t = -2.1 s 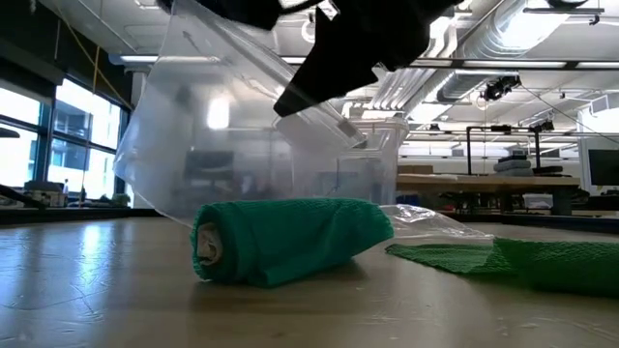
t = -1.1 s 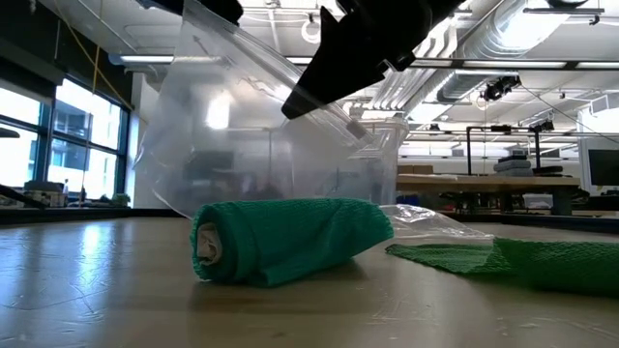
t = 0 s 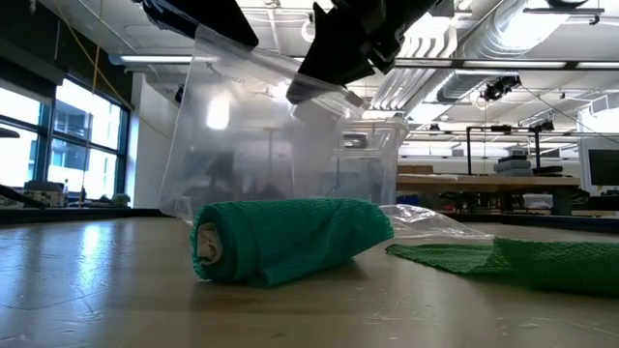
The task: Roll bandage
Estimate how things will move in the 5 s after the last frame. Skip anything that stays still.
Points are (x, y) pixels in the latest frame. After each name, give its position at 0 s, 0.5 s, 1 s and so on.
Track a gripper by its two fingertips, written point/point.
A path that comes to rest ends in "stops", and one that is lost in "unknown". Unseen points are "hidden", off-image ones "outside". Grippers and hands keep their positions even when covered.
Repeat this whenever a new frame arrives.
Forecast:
clear zipper bag: (256, 137) (262, 139) (272, 148) (264, 151) (203, 157) (158, 163) (173, 167) (188, 171) (184, 178) (155, 170) (126, 155)
teal bandage roll: (285, 240) (285, 240) (285, 240) (285, 240) (285, 240) (287, 228) (294, 167) (300, 106) (303, 131) (287, 145) (253, 133)
robot's left gripper: (250, 38)/(255, 30) (259, 43)/(266, 35) (258, 65)/(266, 63) (235, 102)/(239, 97) (167, 148)/(167, 148) (139, 125)/(139, 125) (146, 124)/(146, 124) (175, 133)/(175, 133) (207, 144)/(207, 144) (228, 132)/(228, 132) (253, 133)/(254, 133)
robot's right gripper: (289, 96)/(289, 96) (292, 102)/(292, 102) (291, 92)/(291, 92) (276, 112)/(276, 112) (304, 88)/(301, 86) (357, 139)/(323, 145) (358, 247)/(323, 238) (354, 128)/(352, 128) (336, 145)/(336, 146) (333, 152)/(333, 153) (281, 131)/(282, 133)

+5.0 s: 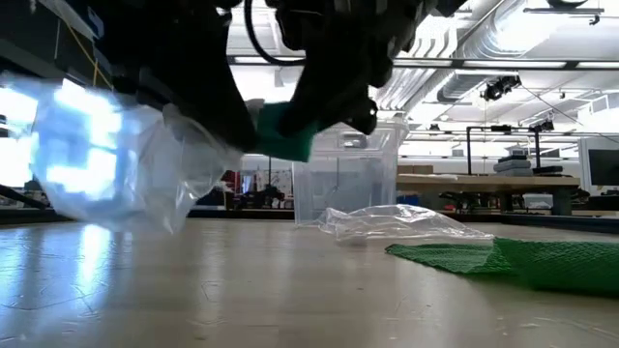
clear zipper bag: (126, 155) (111, 118) (68, 97) (174, 95) (145, 68) (273, 82) (223, 67) (199, 62) (206, 62) (250, 67) (293, 72)
teal bandage roll: (253, 133) (207, 139) (133, 116) (259, 92) (244, 54) (343, 34) (279, 60) (252, 61) (251, 64) (275, 79) (300, 95)
robot's left gripper: (253, 133)/(254, 133) (234, 108)/(234, 108) (177, 92)/(177, 92) (300, 45)/(300, 45) (293, 9)/(293, 9) outside outside outside outside outside outside
robot's right gripper: (281, 131)/(282, 133) (238, 147)/(240, 149) (170, 123)/(176, 133) (304, 84)/(309, 102) (299, 23)/(299, 61) outside outside outside outside outside outside

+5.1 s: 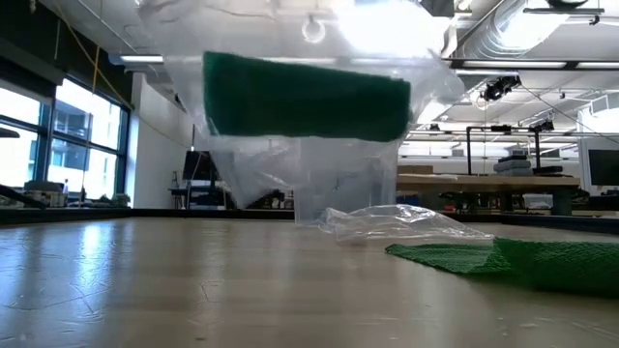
clear zipper bag: (302, 72) (341, 54) (369, 43) (306, 66) (263, 81) (262, 84) (262, 86) (263, 87) (265, 86) (268, 82) (276, 78)
teal bandage roll: (305, 98) (351, 79) (381, 71) (297, 93) (246, 110) (247, 115) (248, 118) (250, 121) (251, 122) (254, 115) (264, 109)

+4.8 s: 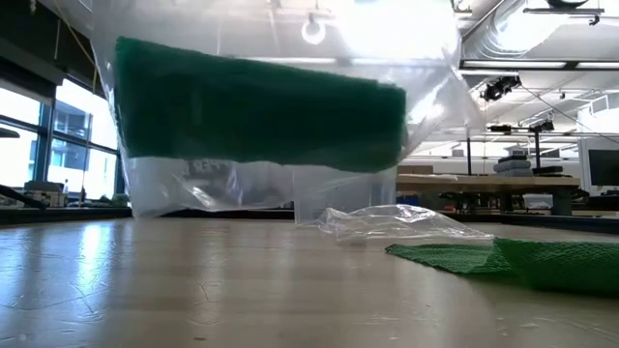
clear zipper bag: (273, 77) (280, 79) (265, 73) (262, 69) (302, 76) (293, 81) (289, 80) (278, 72) (268, 68) (259, 65) (239, 70)
teal bandage roll: (258, 107) (270, 109) (259, 98) (262, 91) (325, 98) (308, 114) (302, 115) (289, 102) (280, 94) (273, 88) (250, 92)

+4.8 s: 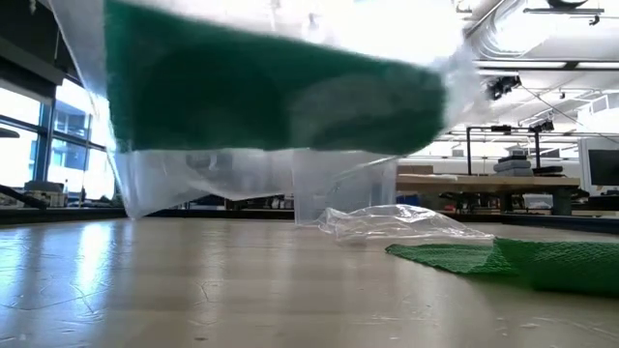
clear zipper bag: (253, 64) (217, 78) (181, 93) (133, 126) (87, 162) (77, 161) (77, 154) stops
teal bandage roll: (269, 85) (223, 102) (176, 120) (128, 160) (86, 204) (75, 204) stops
green bandage roll: (527, 263) (527, 263) (527, 263) (527, 263) (527, 263) (527, 263) (527, 263) (520, 261) (509, 259) stops
robot's left gripper: outside outside outside (91, 23)/(92, 23) (84, 133)/(86, 134) (99, 63)/(111, 57) outside outside outside outside outside
robot's right gripper: outside outside outside outside outside outside (488, 144)/(457, 142) (385, 245)/(376, 233) (366, 212)/(363, 208) (354, 246)/(353, 243) (348, 169)/(348, 169)

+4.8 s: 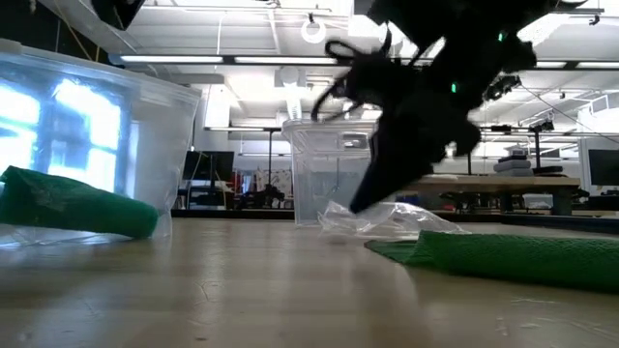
clear zipper bag: (391, 221) (391, 222) (391, 222) (393, 222) (397, 222) (398, 222) (398, 222) (398, 222) (406, 218) (393, 149) (418, 103)
robot's right gripper: (350, 209)/(350, 209) (375, 191)/(373, 190) (437, 228)/(425, 218) (446, 231)/(428, 222) (469, 224)/(451, 215) (443, 137)/(431, 136) (456, 165)/(444, 165) (469, 205)/(449, 202) (466, 253)/(465, 252) (446, 106)/(446, 106) outside

